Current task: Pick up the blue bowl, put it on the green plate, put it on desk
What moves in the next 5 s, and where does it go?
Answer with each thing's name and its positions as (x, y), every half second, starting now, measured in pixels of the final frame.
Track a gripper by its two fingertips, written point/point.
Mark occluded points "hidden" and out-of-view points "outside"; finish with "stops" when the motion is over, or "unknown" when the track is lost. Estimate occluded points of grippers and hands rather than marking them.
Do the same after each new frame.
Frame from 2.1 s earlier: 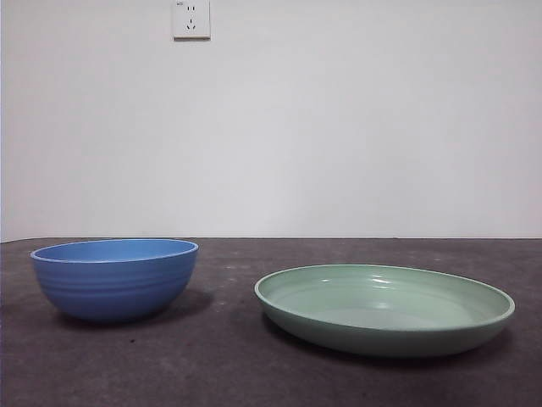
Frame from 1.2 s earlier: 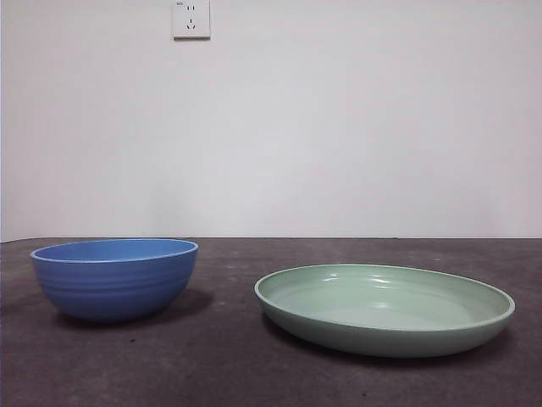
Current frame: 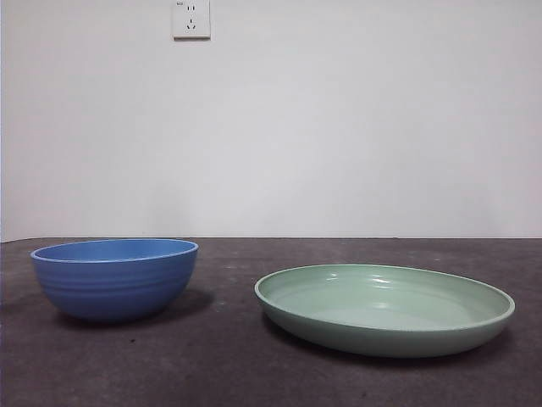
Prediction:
blue bowl: (114, 279) (114, 279) (114, 279) (114, 279) (121, 266) (288, 168) (383, 258) (379, 280) stops
left black gripper: outside (0, 78)/(52, 37) (11, 234)/(90, 192) (38, 275)/(95, 263) (58, 270)/(68, 267) (224, 174)/(231, 171) (309, 255)/(317, 253) (298, 248)/(342, 237) (265, 147)/(332, 117) (230, 46)/(301, 0) outside

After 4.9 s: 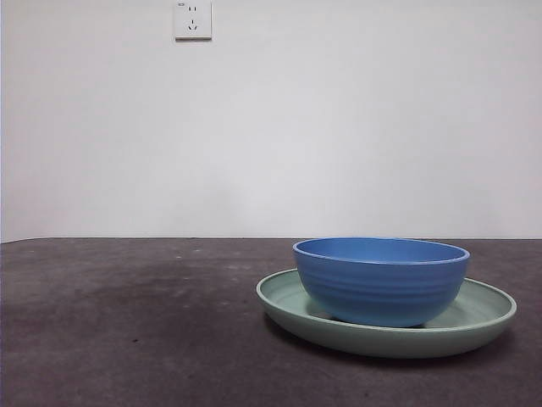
blue bowl: (379, 281) (379, 281) (379, 281) (379, 281) (379, 281) (372, 281) (350, 268) (269, 223) (229, 267) (229, 277) (229, 277)
green plate: (384, 309) (384, 309) (384, 309) (384, 309) (384, 309) (378, 311) (358, 299) (274, 252) (236, 298) (237, 305) (237, 305)
right black gripper: outside outside (539, 93)/(540, 116) (505, 224)/(540, 247) (460, 288)/(529, 312) (458, 303)/(487, 309) (442, 289)/(455, 288) (362, 238)/(373, 237) (328, 280)/(340, 279) (312, 259)/(374, 286) (341, 137)/(405, 160)

